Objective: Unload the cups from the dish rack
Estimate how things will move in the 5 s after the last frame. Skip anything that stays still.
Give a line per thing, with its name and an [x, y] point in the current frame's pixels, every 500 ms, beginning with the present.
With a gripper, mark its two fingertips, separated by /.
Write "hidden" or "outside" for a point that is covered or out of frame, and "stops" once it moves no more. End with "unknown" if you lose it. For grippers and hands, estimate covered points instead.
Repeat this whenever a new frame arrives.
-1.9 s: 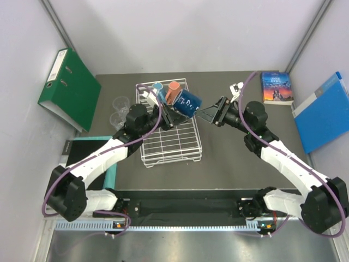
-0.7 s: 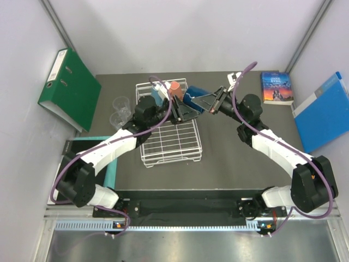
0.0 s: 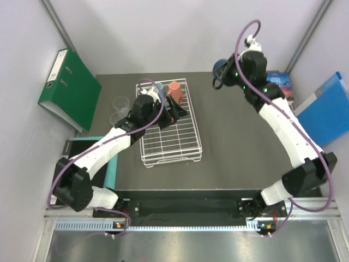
dark blue mug: [222, 71] [248, 100] [248, 105] [248, 107] [248, 107] [248, 107] [248, 107] [248, 107] hidden hidden hidden
robot's left gripper: [177, 121]/[189, 114] [155, 128]/[171, 120] [152, 130]/[169, 122] [153, 130]/[170, 123] [153, 128]/[170, 122] [150, 107]/[168, 103] [152, 101]/[167, 96] [156, 99]/[168, 94] [161, 99]/[166, 97] [163, 101]/[168, 99] [165, 102]/[167, 101]
robot's right gripper: [218, 70]/[219, 71] [241, 97]/[243, 97] [240, 104]/[241, 104] [241, 105]/[242, 105] [233, 93]/[244, 100] [224, 67]/[238, 75] [212, 99]/[226, 102] [217, 104]/[230, 106] stops

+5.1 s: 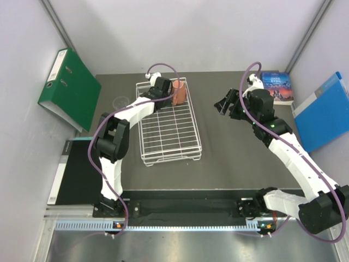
light blue mug: [164, 94] [159, 81] [170, 82] [183, 87] [188, 92] [197, 93] [213, 96] [242, 118] [252, 128] [251, 122] [249, 118]
robot's left gripper: [164, 102]/[167, 101] [160, 90]/[162, 89] [173, 89]/[174, 88] [185, 96]/[184, 94] [192, 104]/[192, 103] [193, 113]/[195, 109] [181, 115]/[189, 107] [163, 124]/[177, 115] [159, 124]/[174, 115] stops
robot's right gripper: [216, 105]/[229, 107] [212, 104]/[225, 108] [202, 91]/[208, 96] [195, 90]/[197, 93] [187, 89]/[188, 91] [185, 94]/[185, 95] [210, 86]/[212, 87] [242, 121]/[244, 122] [245, 127]/[247, 127] [242, 117]/[244, 118] [240, 117]/[243, 118]

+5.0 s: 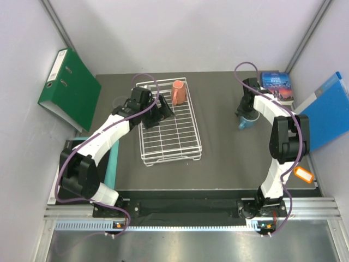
light blue mug: [249, 118] [248, 117] [248, 117] [248, 117] [248, 119] [249, 120] [250, 124] [251, 127] [252, 124] stops
robot's right gripper: [239, 116]/[243, 119] [236, 105]/[246, 111] [236, 90]/[246, 96] [235, 110]/[245, 115] [234, 116]/[242, 119] [241, 115]/[241, 116] [242, 118]/[243, 118] [245, 124]/[246, 124] [246, 119]/[246, 120] [241, 117]/[247, 119] [238, 97]/[248, 102]

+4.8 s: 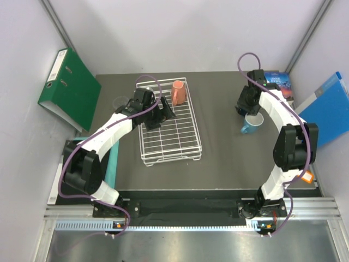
orange mug: [178, 92] [178, 92] [178, 92] [179, 92] [179, 92] [177, 93] [178, 89] [187, 95] [193, 99] [205, 103] [242, 127]
robot's left gripper: [161, 125]/[176, 117] [161, 103]/[177, 98] [161, 97]/[177, 99] [165, 95]/[178, 96] [171, 100]/[178, 101] [173, 100]/[175, 100] [175, 99]/[177, 99] [188, 105]/[189, 104] [196, 112]/[197, 111] [196, 119]/[199, 116] [181, 124]/[191, 119]
robot's right gripper: [239, 110]/[248, 114] [229, 92]/[239, 97] [214, 100]/[222, 102] [210, 104]/[218, 106] [211, 105]/[219, 107] [212, 107]/[220, 109] [215, 98]/[223, 102] [202, 96]/[208, 99] [193, 97]/[198, 99] [195, 100]/[196, 100] [238, 115]/[240, 116]

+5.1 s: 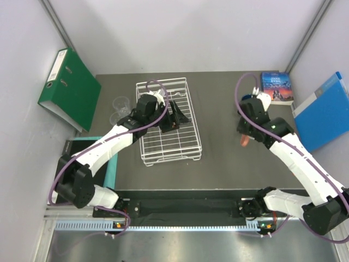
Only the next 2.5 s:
orange mug: [251, 133] [255, 148] [255, 148] [255, 146] [253, 144] [253, 142]
robot's left gripper: [179, 127]/[190, 121] [174, 133]/[186, 127] [171, 134]/[183, 128] [170, 132]/[183, 127] [171, 130]/[183, 125] [171, 129]/[184, 124]
robot's right gripper: [241, 125]/[244, 126] [248, 143]/[250, 144] [248, 143]/[249, 144] [247, 141]/[249, 142] [245, 138]/[250, 141] [243, 124]/[252, 130]

